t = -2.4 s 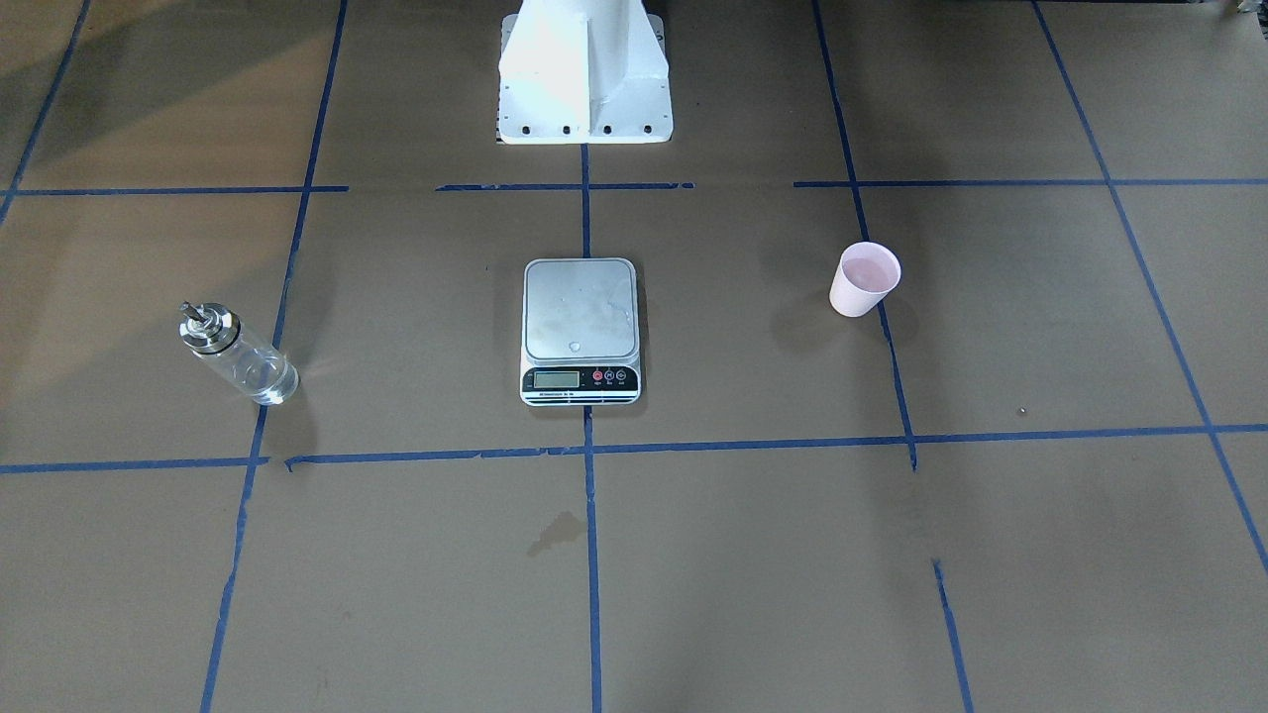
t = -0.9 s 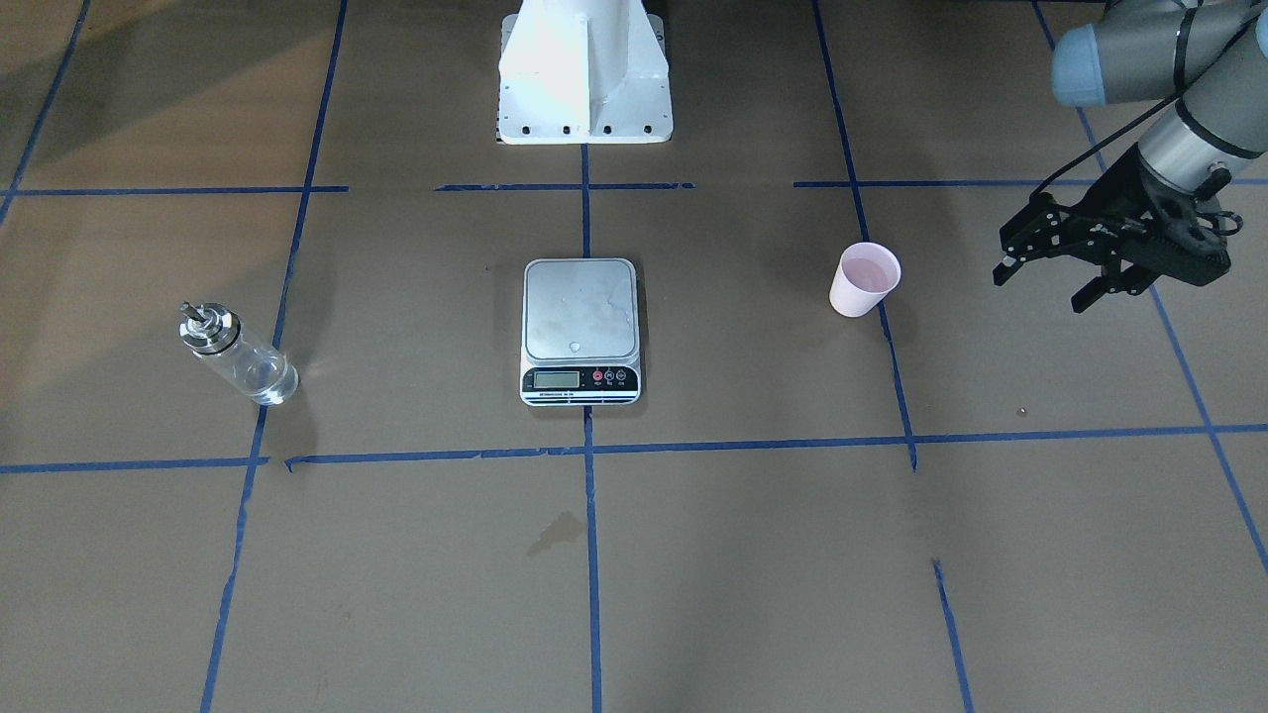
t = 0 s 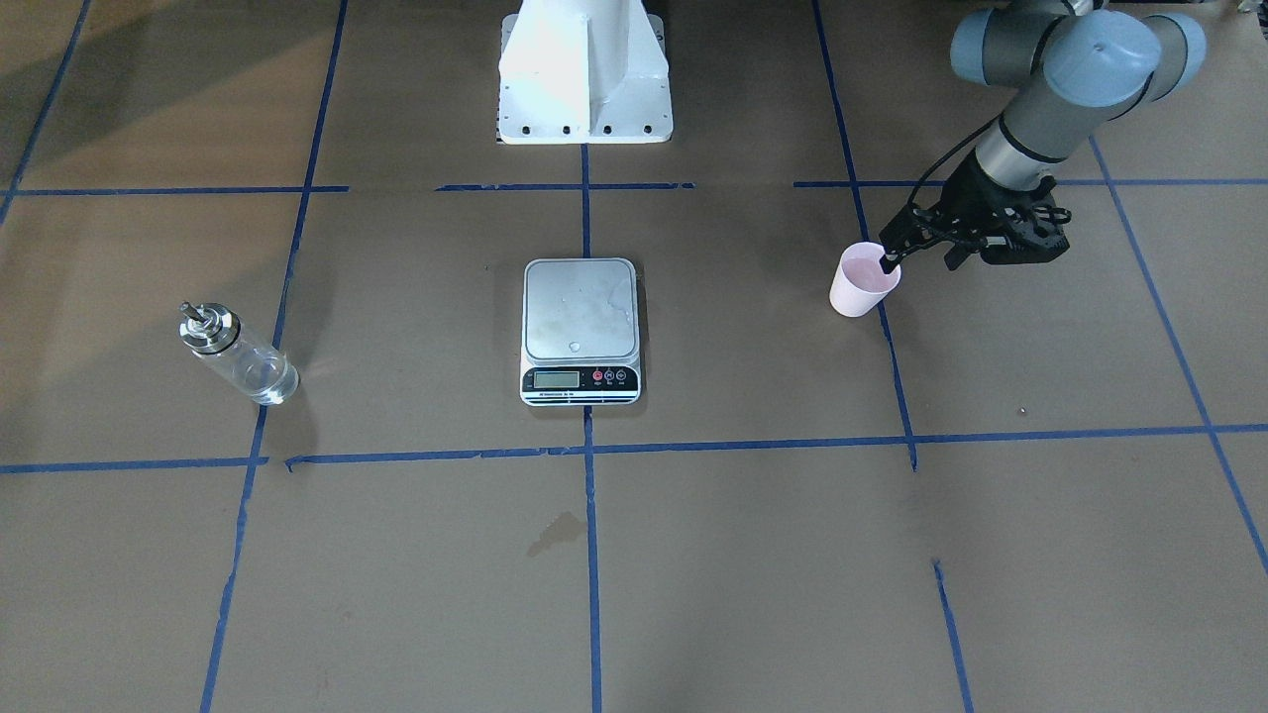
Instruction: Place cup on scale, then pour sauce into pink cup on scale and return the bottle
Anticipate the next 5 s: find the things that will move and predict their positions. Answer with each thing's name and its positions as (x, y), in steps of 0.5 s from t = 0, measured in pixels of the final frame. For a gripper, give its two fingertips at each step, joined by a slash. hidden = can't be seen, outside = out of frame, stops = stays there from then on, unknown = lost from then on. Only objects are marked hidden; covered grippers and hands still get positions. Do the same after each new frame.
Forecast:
pink cup: (864, 279) (864, 279) (863, 279) (774, 279) (685, 279) (608, 280) (596, 286) (585, 291) stops
robot's left gripper: (947, 267)/(886, 269) (923, 262)/(864, 266) (901, 267)/(866, 270) (889, 260)/(887, 261) (798, 243)/(796, 244) (623, 264)/(621, 265) (599, 280)/(597, 281) (613, 257)/(589, 266) (659, 215)/(592, 233) (787, 227)/(711, 243) (1014, 248)/(926, 258)
robot's right gripper: outside outside outside outside outside outside outside outside outside outside (154, 208)/(68, 211)

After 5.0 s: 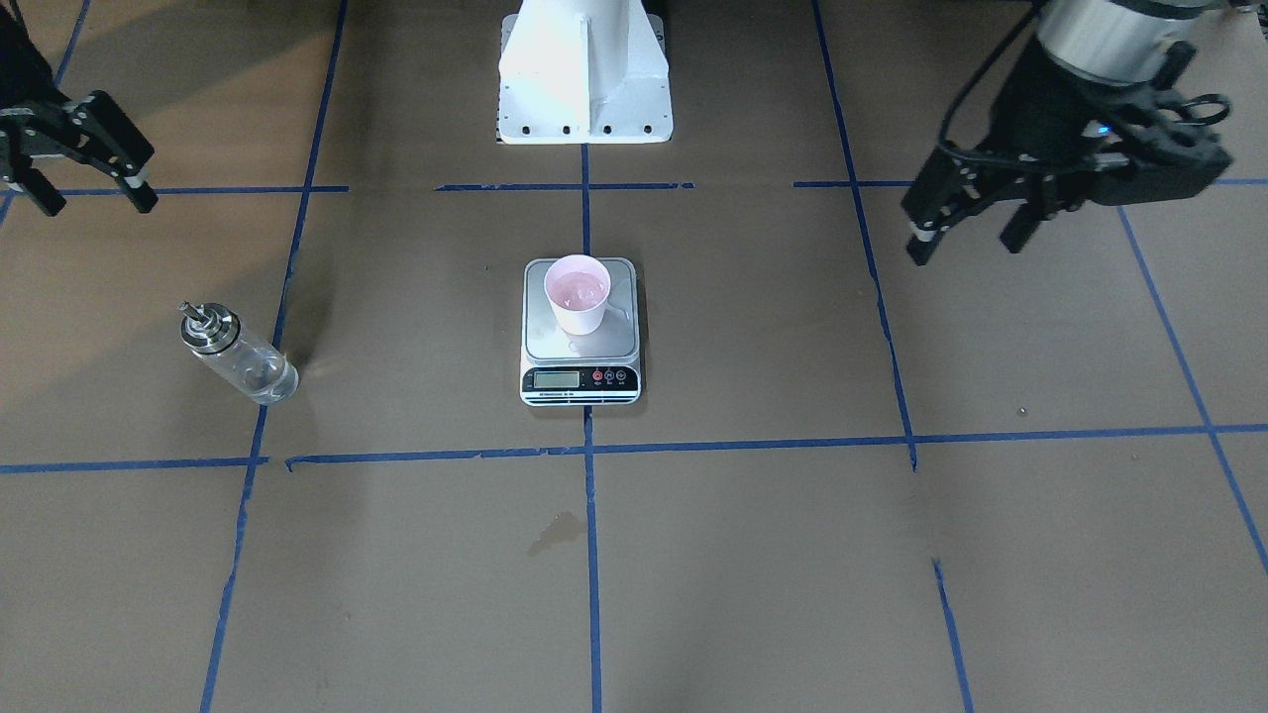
clear glass bottle with metal spout: (240, 355) (240, 355) (240, 355) (240, 355) (240, 355) (244, 355) (249, 356) (269, 351) (308, 337) (348, 322) (378, 307)
robot's left gripper: (999, 248)/(913, 257) (1233, 256)/(1126, 260) outside/(1160, 267) outside/(1159, 276) outside/(1158, 279) (1266, 276)/(1157, 278) (1266, 277)/(1158, 281) outside/(1187, 281) outside outside outside
robot's right gripper: (146, 207)/(60, 210) (246, 248)/(167, 248) (279, 314)/(201, 311) (302, 347)/(225, 342) (290, 359)/(212, 352) (281, 371)/(204, 364) (281, 384)/(222, 382) (306, 374)/(240, 379) (341, 368)/(273, 375) (365, 362)/(303, 362) (402, 329)/(355, 319)

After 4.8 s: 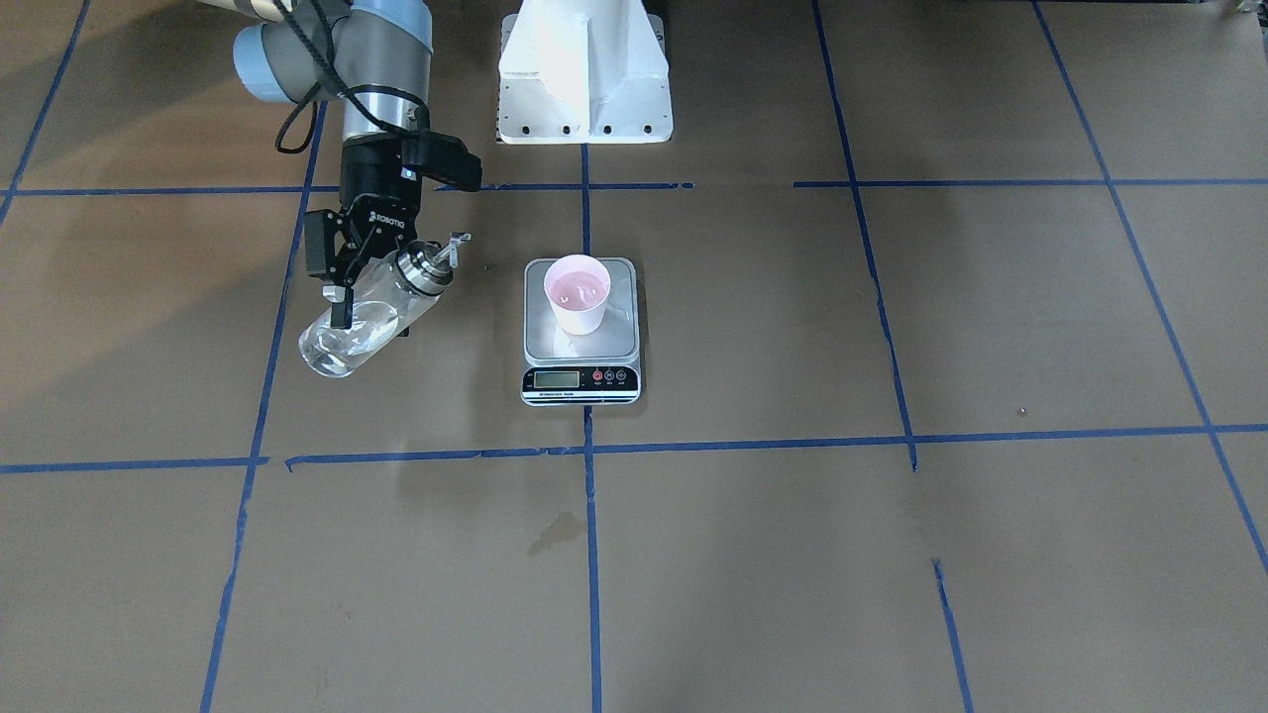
clear glass bottle with metal spout: (374, 311) (386, 299) (399, 288) (415, 279) (423, 277) (425, 276) (421, 279) (424, 286) (435, 287) (451, 276) (416, 281)
robot's right gripper: (394, 339)/(342, 332) (406, 321)/(367, 307) (397, 319)/(372, 298) (409, 309)/(403, 284) (414, 309)/(425, 282) (412, 304)/(431, 278) (403, 309)/(412, 281) (410, 320)/(404, 294) (438, 321)/(417, 299) (479, 300)/(434, 289) (479, 302)/(419, 302)

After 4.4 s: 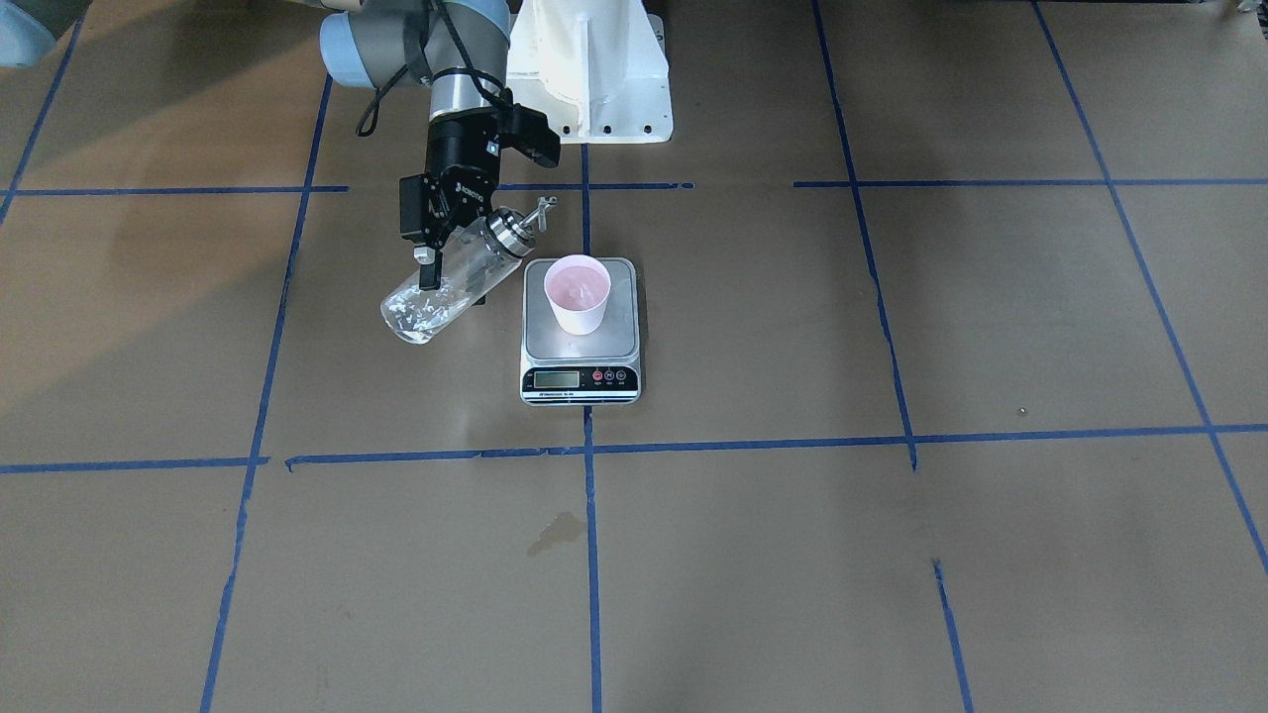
clear glass bottle with metal spout: (458, 275) (423, 280) (384, 287) (334, 302) (285, 317) (244, 329) stops
robot's right gripper: (472, 306)/(432, 292) (486, 298)/(428, 297) (394, 314)/(332, 316) (316, 335)/(261, 343) (284, 348)/(230, 354) (278, 349)/(222, 355) (279, 350)/(223, 356) (290, 346)/(216, 353) (290, 338)/(211, 347) (304, 298)/(230, 311) (294, 230)/(216, 235)

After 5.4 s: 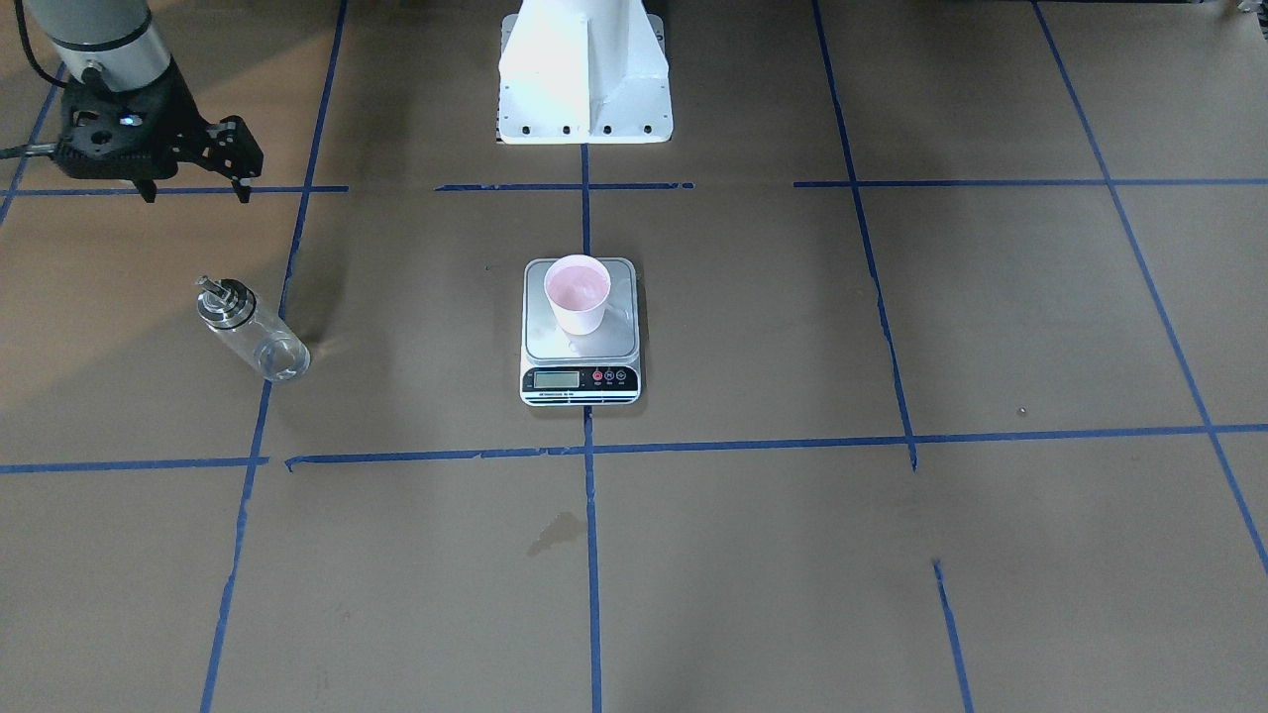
robot's right gripper: (243, 196)/(156, 196) (75, 199)/outside outside outside outside outside outside stops

